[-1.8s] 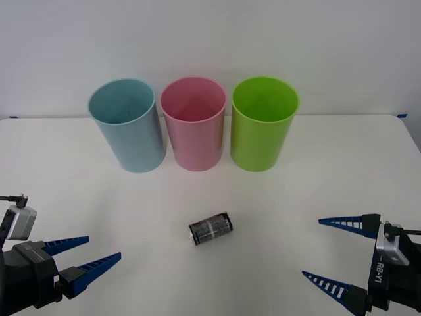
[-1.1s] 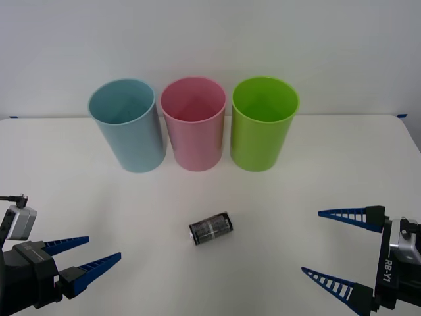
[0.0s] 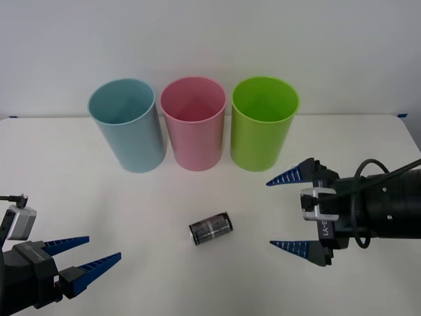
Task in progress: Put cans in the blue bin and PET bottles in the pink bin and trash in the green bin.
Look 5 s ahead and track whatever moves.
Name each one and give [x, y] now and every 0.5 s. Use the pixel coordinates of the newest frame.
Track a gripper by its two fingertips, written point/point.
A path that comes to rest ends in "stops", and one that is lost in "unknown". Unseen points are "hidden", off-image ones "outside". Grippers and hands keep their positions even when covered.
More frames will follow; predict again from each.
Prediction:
black and silver drink can: [210, 228] [210, 228] [210, 228] [210, 228] [210, 228] [210, 228] [210, 226] [212, 224] [208, 222] [218, 225] [234, 210]
robot's right gripper: [274, 240]/[271, 187] [254, 235]/[246, 186] [239, 245]/[228, 199] [225, 244]/[214, 202] [219, 246]/[207, 206] [211, 245]/[199, 208] [208, 240]/[199, 216] [209, 227]/[208, 224] [202, 226]/[201, 223] [213, 230]/[213, 226] [223, 214]/[224, 210]

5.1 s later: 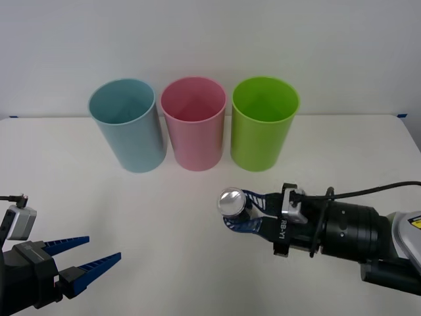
black and silver drink can: [236, 207] [255, 161] [209, 89] [159, 42] [117, 28] [103, 42] [107, 68] [103, 75] [107, 75] [110, 78] hidden
robot's right gripper: [226, 210]/[227, 206] [240, 162]/[242, 157] [200, 88]/[202, 84] [139, 27]/[143, 23] [104, 25]/[107, 22] [94, 44]/[97, 42] [100, 72]/[102, 69] [95, 74]/[98, 72] [103, 73]/[106, 70] [101, 75]/[106, 70] [89, 86]/[118, 59]

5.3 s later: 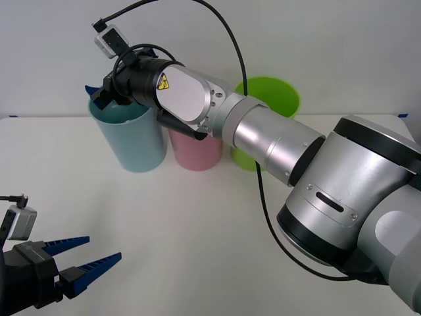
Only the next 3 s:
robot's right gripper: [88, 87]/[119, 59] [67, 54]/[104, 25] [109, 43]/[145, 9] [185, 110]/[213, 63] [245, 184]/[266, 133] [281, 222]/[301, 174] [294, 252]/[313, 203]

